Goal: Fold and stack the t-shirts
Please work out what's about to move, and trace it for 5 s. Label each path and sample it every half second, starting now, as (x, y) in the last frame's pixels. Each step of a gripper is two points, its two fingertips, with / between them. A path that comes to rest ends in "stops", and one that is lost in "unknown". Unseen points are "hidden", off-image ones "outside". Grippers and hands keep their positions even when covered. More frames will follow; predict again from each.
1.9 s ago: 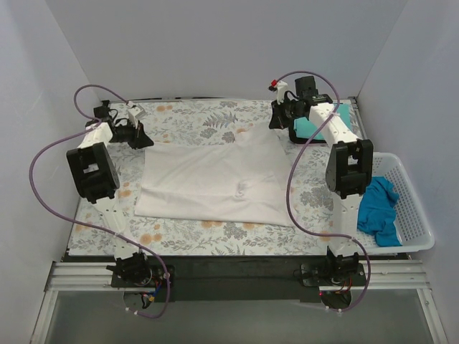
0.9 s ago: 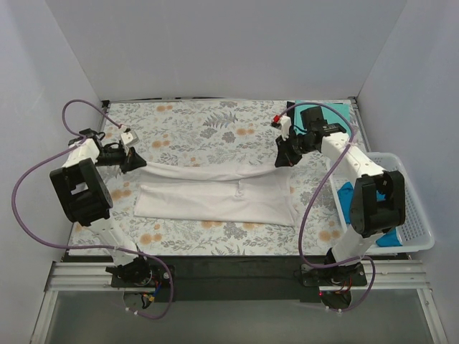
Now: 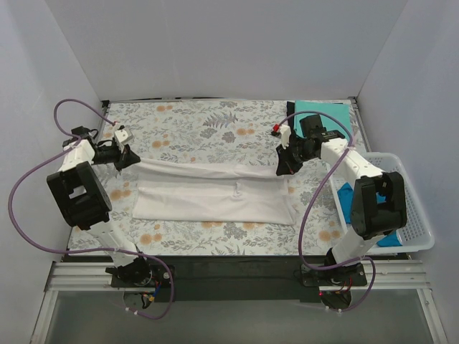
white t-shirt: (216, 193) (214, 194) (210, 192) (207, 187) (207, 187) (207, 191) stops
robot's left gripper: (144, 163)/(144, 163) (147, 178)/(147, 178) (146, 176)/(146, 176) (144, 146)/(144, 146) (142, 147)/(142, 147) (142, 158)/(142, 158) (141, 171)/(141, 171) (142, 177)/(144, 178) (212, 162)/(215, 163) (233, 179)/(238, 177) (239, 179)/(239, 179)
robot's right gripper: (277, 173)/(277, 173) (276, 192)/(276, 192) (273, 190)/(273, 190) (273, 148)/(273, 148) (271, 150)/(271, 150) (270, 161)/(270, 161) (269, 178)/(269, 178) (266, 194)/(268, 191) (271, 176)/(277, 172) (265, 185)/(271, 182) (268, 187)/(268, 187)

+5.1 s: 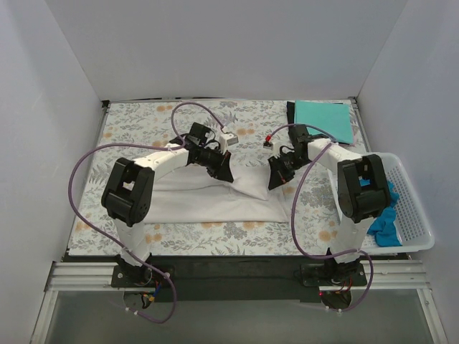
robot's left gripper: (237, 183)/(237, 183) (227, 200)/(230, 201) (227, 200)/(230, 201) (225, 202)/(228, 203) (224, 202)/(227, 205) (223, 202)/(226, 205) (208, 189)/(211, 189) (196, 178)/(200, 176) (202, 176)/(206, 174) (192, 177)/(195, 174) (178, 183)/(181, 181)
robot's right gripper: (269, 188)/(269, 188) (265, 181)/(268, 179) (259, 194)/(262, 191) (260, 194)/(260, 194) (258, 192)/(262, 188) (258, 193)/(258, 193) (253, 212)/(253, 209) (255, 189)/(259, 183) (246, 205)/(249, 201) (250, 201)/(254, 195) (260, 187)/(265, 182)

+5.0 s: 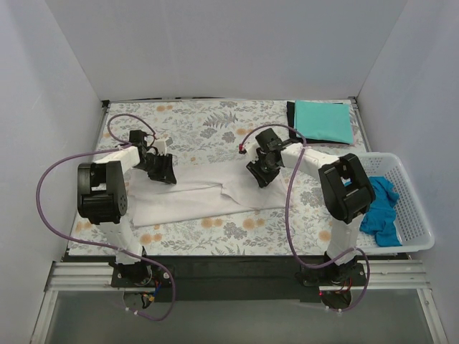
white t-shirt: (206, 191) (204, 177) (207, 169) (223, 178) (235, 192) (233, 190) (235, 173) stops
robot's left gripper: (177, 183)/(181, 180) (176, 181)/(180, 178) (190, 192)/(194, 192) (230, 223)/(233, 225) (231, 171)/(234, 170) (228, 169)/(230, 168) (222, 151)/(226, 147) (205, 192)/(211, 197) (210, 230)/(214, 238) (214, 236)/(216, 239) (211, 245)/(211, 245)
robot's right gripper: (261, 186)/(266, 180) (246, 133)/(251, 126) (247, 120)/(259, 105) (270, 131)/(284, 118) (263, 157)/(270, 151) (254, 163)/(260, 158) (246, 146)/(254, 136) (264, 187)/(265, 168) (270, 232)/(265, 216) (265, 226)/(264, 225) (264, 236)/(264, 236)

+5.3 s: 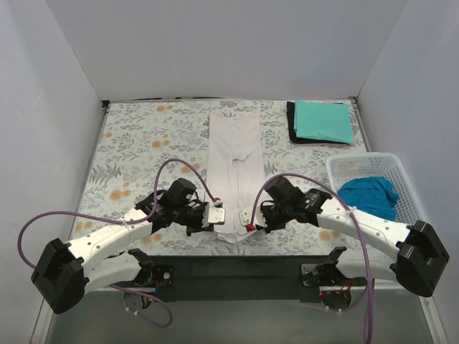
white t-shirt: (236, 176) (236, 166) (237, 157) (236, 153) (235, 150) (235, 149) stops
robot's left gripper: (213, 238)/(213, 238) (218, 196)/(218, 196) (218, 162)/(218, 162) (218, 157)/(218, 157) (216, 154)/(217, 154) (208, 150)/(213, 147) (230, 183)/(233, 175) (217, 186)/(220, 177) (209, 173)/(214, 176) (211, 191)/(215, 196) (214, 188)/(214, 188)
robot's right gripper: (261, 225)/(261, 225) (260, 186)/(260, 186) (258, 157)/(258, 157) (259, 156)/(259, 156) (258, 153)/(258, 149) (261, 140)/(267, 129) (247, 182)/(251, 181) (256, 183)/(261, 182) (260, 182)/(263, 169) (260, 190)/(261, 178) (261, 183)/(261, 183)

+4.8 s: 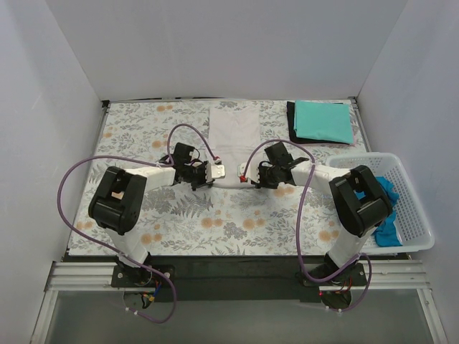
white t-shirt: (235, 149) (233, 139) (230, 168) (228, 191) (228, 184) (231, 188) (235, 192) (238, 194) stops
robot's left gripper: (214, 191)/(214, 191) (216, 171)/(216, 171) (205, 201)/(205, 201) (207, 166)/(207, 166) (213, 168)/(213, 168) (212, 180)/(212, 180) (217, 174)/(217, 174) (216, 173)/(221, 173) (239, 166)/(245, 168) (247, 181)/(248, 181) (248, 185)/(248, 185)
robot's right gripper: (260, 183)/(260, 183) (261, 158)/(261, 158) (262, 188)/(262, 188) (256, 164)/(256, 164) (255, 170)/(255, 170) (257, 172)/(257, 172) (262, 168)/(262, 168) (267, 170)/(268, 165) (267, 159)/(268, 158) (266, 163)/(267, 163) (258, 169)/(258, 169)

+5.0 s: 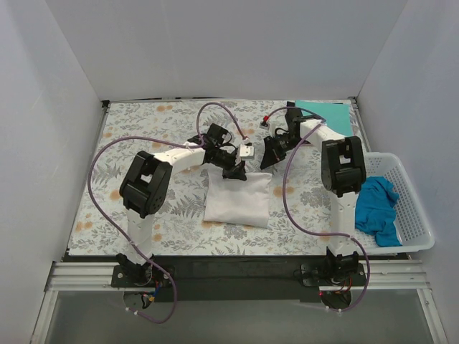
white t-shirt: (237, 198) (237, 198) (237, 199) (240, 191) (242, 183) (242, 179) (241, 179) (240, 177) stops
robot's left gripper: (248, 185)/(248, 185) (247, 188)/(247, 188) (248, 188)/(248, 188) (249, 185)/(249, 186) (236, 169)/(243, 176) (225, 164)/(236, 158) (232, 169)/(237, 158) (223, 162)/(228, 149) (236, 193)/(242, 175) (222, 199)/(226, 180) (224, 173)/(235, 160)
robot's right gripper: (260, 168)/(260, 168) (251, 181)/(251, 181) (248, 186)/(248, 186) (248, 185)/(248, 185) (244, 166)/(245, 165) (248, 136)/(257, 122) (246, 161)/(250, 158) (248, 164)/(253, 164) (239, 187)/(245, 188) (254, 193)/(259, 200) (261, 163)/(275, 159)

